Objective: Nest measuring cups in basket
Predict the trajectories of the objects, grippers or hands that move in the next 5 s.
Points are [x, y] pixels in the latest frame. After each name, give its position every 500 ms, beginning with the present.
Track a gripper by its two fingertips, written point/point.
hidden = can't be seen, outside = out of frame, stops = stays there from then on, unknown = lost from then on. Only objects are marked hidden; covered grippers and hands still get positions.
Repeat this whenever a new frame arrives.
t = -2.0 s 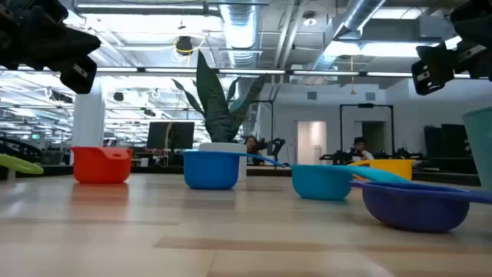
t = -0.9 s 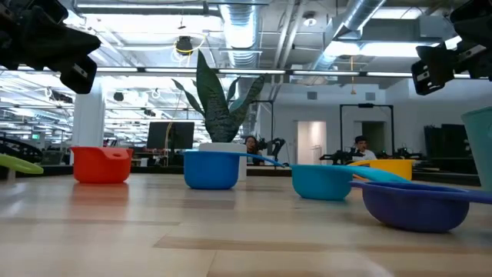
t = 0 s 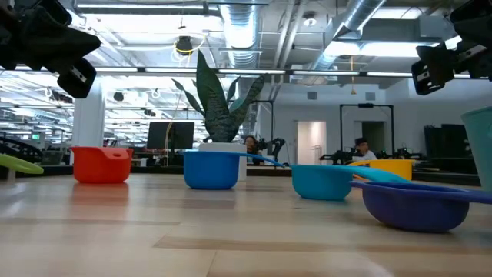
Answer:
robot's left gripper: [97, 44]/[97, 44] [102, 47]/[102, 47] [90, 42]/[90, 42] [126, 61]/[126, 61] [125, 8]/[125, 8] [131, 36]/[131, 36] [130, 74]/[130, 74] [128, 57]/[128, 57] [118, 61]/[118, 61] [117, 64]/[117, 64] [117, 64]/[117, 64]
robot's right gripper: [458, 28]/[418, 53] [444, 16]/[409, 40] [443, 14]/[408, 38] outside/[410, 13] outside outside [329, 7]/[324, 9] [273, 21]/[272, 20] [162, 42]/[169, 37] [102, 98]/[115, 87] [100, 110]/[115, 101]

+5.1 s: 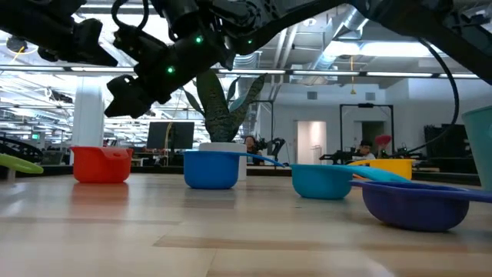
red measuring cup: [102, 165] [102, 165] [102, 165] [101, 164] [100, 164] [97, 161] [110, 160] [109, 158] [98, 155] stops
robot's right gripper: [103, 112]/[119, 104] [104, 119]/[121, 114] [98, 118]/[117, 116] [76, 119]/[97, 118] [78, 144]/[99, 139] [92, 157]/[109, 151] [97, 155]/[104, 152] [95, 156]/[96, 156] [86, 152]/[86, 152] [107, 118]/[109, 117] [99, 111]/[104, 105]

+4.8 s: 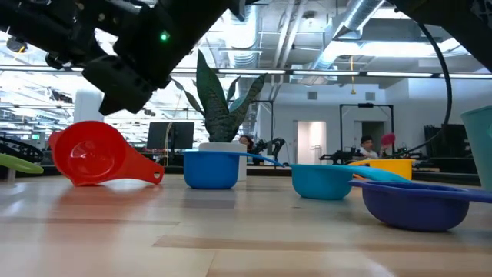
red measuring cup: [95, 155] [95, 155] [95, 155] [93, 153] [91, 160] [91, 165] [91, 165] [95, 164] [109, 160] [115, 94] [237, 41]
robot's right gripper: [104, 112]/[106, 110] [99, 122]/[112, 108] [93, 129]/[109, 118] [99, 136]/[111, 131] [106, 137]/[106, 137] [91, 114]/[93, 113] [97, 125]/[103, 119] [92, 153]/[97, 142] [94, 164]/[96, 159] [94, 104]/[95, 104] [265, 39]/[265, 39]

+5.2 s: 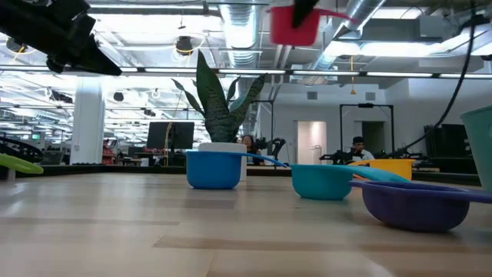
red measuring cup: [298, 25] [372, 85] [390, 145] [385, 159] [391, 160] [389, 168] stops
blue measuring cup: [217, 168] [217, 168] [217, 168] [217, 168] [217, 168] [217, 168] [217, 168] [221, 167] [228, 165] [266, 124] [316, 89]
robot's right gripper: [301, 27]/[300, 27] [397, 88]/[396, 88] [389, 147]/[388, 147] [395, 159]/[390, 159] [412, 163]/[400, 166] [385, 84]/[367, 95] [216, 55]/[214, 59] [218, 146]/[212, 144] [220, 173]/[214, 170] [239, 185]/[238, 185] [315, 88]/[314, 88]

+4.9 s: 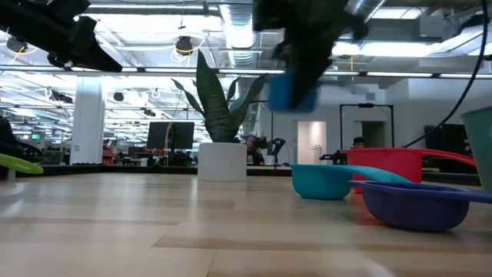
blue measuring cup: [296, 91] [394, 81] [394, 113] [391, 129] [391, 141] [391, 153] [391, 162] stops
robot's left gripper: [121, 71]/[121, 71] [122, 72]/[122, 72] [122, 71]/[122, 71] [121, 71]/[121, 71] [121, 71]/[121, 71] [121, 71]/[121, 71] [121, 71]/[121, 71] [121, 71]/[121, 71] [125, 84]/[125, 84] [107, 74]/[107, 74] outside
robot's right gripper: [292, 105]/[291, 105] [381, 95]/[380, 95] [383, 126]/[383, 127] [384, 142]/[381, 143] [403, 148]/[392, 149] [363, 73]/[355, 76] [370, 94]/[375, 88] [397, 139]/[397, 136] [391, 142]/[391, 141] [390, 141]/[390, 140] [378, 139]/[377, 139]

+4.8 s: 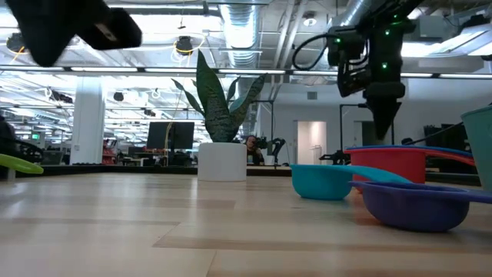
lime green measuring cup: [12, 165] [12, 165] [109, 168] [269, 174] [277, 175] [277, 175] [277, 175] [286, 175] [310, 175] stops
turquoise measuring cup: [328, 181] [328, 181] [329, 181] [331, 181] [331, 181] [331, 181] [331, 181] [333, 181] [339, 182] stops
robot's left gripper: [45, 63]/[45, 63] outside [32, 181]/[32, 181] [106, 89]/[106, 89] [44, 60]/[44, 60] [118, 120]/[118, 120] [190, 163]/[190, 163] [266, 170]/[266, 170] [179, 191]/[179, 191] [119, 177]/[119, 177] [132, 136]/[132, 136]
robot's right gripper: [380, 140]/[380, 139] [379, 139]/[377, 138] [384, 138]/[381, 137] [391, 138]/[388, 138] [398, 138]/[394, 137] [399, 138]/[396, 137] [405, 138]/[402, 137] [410, 137]/[406, 136] [413, 141]/[408, 140] [408, 143]/[402, 138] [382, 124]/[381, 118]

